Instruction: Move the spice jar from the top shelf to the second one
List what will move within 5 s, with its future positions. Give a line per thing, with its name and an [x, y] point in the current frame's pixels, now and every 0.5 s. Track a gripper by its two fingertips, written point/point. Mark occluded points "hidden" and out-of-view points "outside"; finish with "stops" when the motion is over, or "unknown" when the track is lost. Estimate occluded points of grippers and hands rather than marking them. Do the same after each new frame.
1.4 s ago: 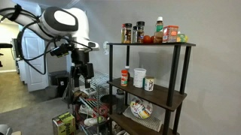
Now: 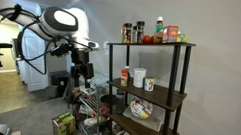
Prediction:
gripper: [88, 88]/[78, 87] [93, 85]/[83, 84] [109, 71]/[101, 70] [121, 61]/[114, 60] [130, 54]/[123, 52] [132, 50]/[126, 48] [132, 50]/[126, 48] [132, 50]/[126, 48] [133, 44]/[127, 42] [133, 37]/[126, 35] [136, 31]/[129, 29]

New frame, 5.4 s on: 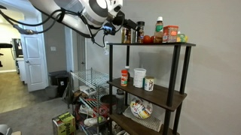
spice jar with black lid and dark label: [140, 32] [140, 32] [140, 32] [140, 32] [139, 32] [137, 31] [135, 35] [131, 43] [128, 52] [128, 59] [128, 62]
gripper: [139, 30]/[131, 29] [142, 28]/[135, 26] [144, 30]/[136, 28] [143, 31]/[139, 30] [143, 31]/[139, 30] [143, 29]/[139, 28] [136, 32]/[132, 31] [136, 36]/[131, 34] [131, 51]/[127, 49] [131, 60]/[126, 58] [132, 62]/[127, 60]

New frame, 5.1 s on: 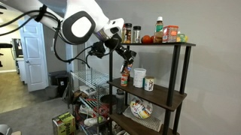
spice jar with black lid and dark label: [128, 63] [128, 63] [129, 67] [129, 71] [136, 69] [134, 67] [134, 67] [136, 67] [139, 67] [142, 67] [144, 64]
gripper: [132, 62]/[127, 60] [132, 63]/[127, 60] [132, 63]/[127, 60] [131, 70]/[128, 66] [138, 68]/[134, 64] [137, 67]/[134, 63] [137, 67]/[134, 63] [137, 68]/[134, 63] [138, 70]/[135, 65] [145, 68]/[142, 64] [149, 61]/[145, 57]

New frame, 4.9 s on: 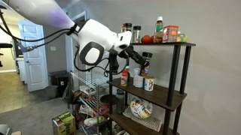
spice jar with black lid and dark label: [145, 64] [142, 64] [134, 75] [135, 76] [135, 77] [135, 79] [134, 82] [145, 73] [157, 64] [146, 82] [142, 85]
gripper: [148, 64]/[144, 60] [146, 61]/[141, 59] [137, 73]/[133, 70] [138, 75]/[134, 72] [138, 76]/[134, 72] [138, 77]/[134, 74] [137, 83]/[135, 78] [147, 74]/[145, 69] [160, 65]/[156, 59] [148, 86]/[146, 81] [144, 86]/[141, 82]

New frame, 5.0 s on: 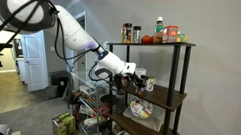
gripper: [144, 86]/[141, 82] [144, 86]/[141, 82] [146, 85]/[142, 78] [153, 78]/[147, 71] [153, 78]/[147, 71] [156, 71]/[150, 64] [151, 74]/[145, 67] [145, 84]/[140, 76] [145, 85]/[139, 77] [143, 90]/[137, 82] [143, 99]/[137, 90]

